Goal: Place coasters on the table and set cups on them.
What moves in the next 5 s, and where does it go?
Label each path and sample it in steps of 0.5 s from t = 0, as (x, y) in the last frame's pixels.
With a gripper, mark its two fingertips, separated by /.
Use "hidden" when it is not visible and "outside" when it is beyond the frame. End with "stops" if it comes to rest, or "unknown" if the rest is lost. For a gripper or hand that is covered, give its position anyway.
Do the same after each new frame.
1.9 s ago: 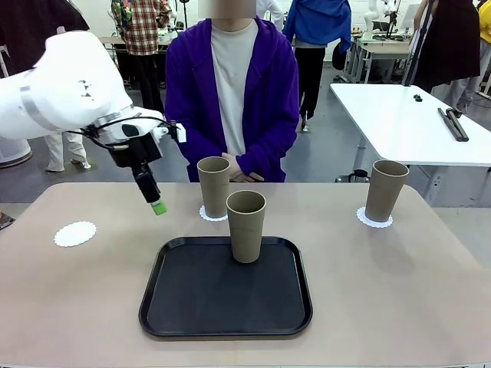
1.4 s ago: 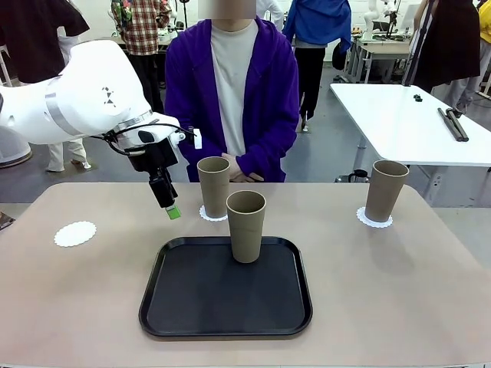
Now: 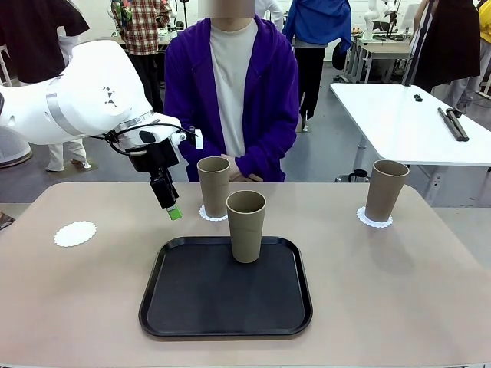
robot's left gripper: (178, 218)/(176, 200) (179, 218)/(179, 200) (184, 211)/(189, 192) (191, 213)/(202, 191) (190, 208)/(202, 188) (192, 218)/(201, 199) (192, 223)/(201, 204) (194, 222)/(203, 204) (201, 220)/(208, 203) (202, 228)/(210, 212) (210, 230)/(218, 212)

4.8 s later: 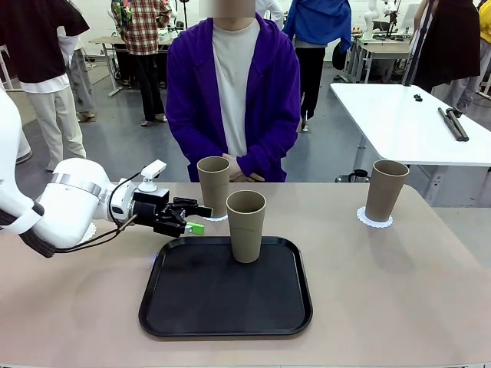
tall tan cup: (246, 226) (246, 226) (246, 226) (247, 226) (247, 226) (249, 218) (249, 201) (239, 141) (217, 130) (112, 108) (50, 124)
robot's left gripper: (205, 231)/(213, 214) (220, 232)/(229, 214) (231, 240)/(239, 221) (239, 245)/(247, 226) (249, 247)/(256, 229) (250, 246)/(257, 228) (252, 229)/(258, 213) (245, 155)/(250, 140) (242, 157)/(247, 142) (134, 126)/(134, 117) (66, 137)/(62, 132)

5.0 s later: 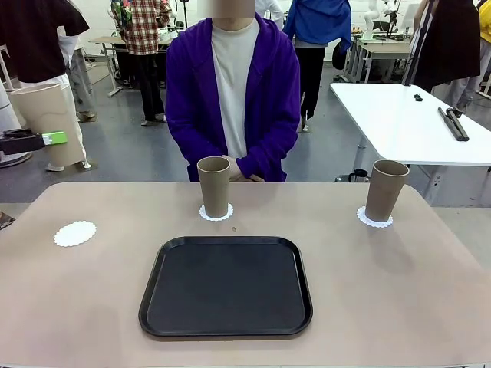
tall tan cup: (50, 124) (34, 129) (28, 129) (28, 133) (28, 133) (35, 149) (39, 173) (44, 185) (52, 192) (58, 199) (60, 204)
robot's left gripper: (66, 137)/(62, 132) (49, 143)/(44, 136) (44, 144)/(39, 135) (44, 148)/(40, 139) (43, 147)/(39, 139) (47, 163)/(46, 152) (47, 194)/(50, 179) (55, 201)/(57, 188) (65, 205)/(66, 194) (68, 215)/(69, 202) (70, 220)/(71, 206)

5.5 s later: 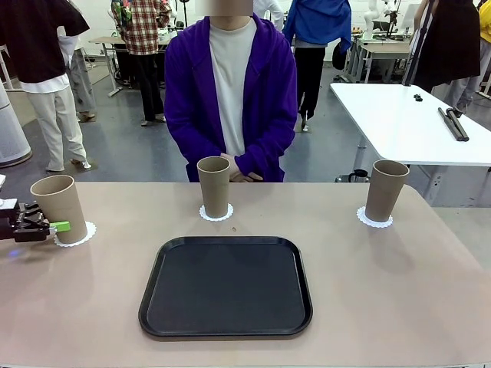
robot's left gripper: (70, 226)/(73, 208) (68, 232)/(71, 214) (55, 242)/(59, 221) (13, 240)/(12, 220) outside outside outside outside outside outside outside

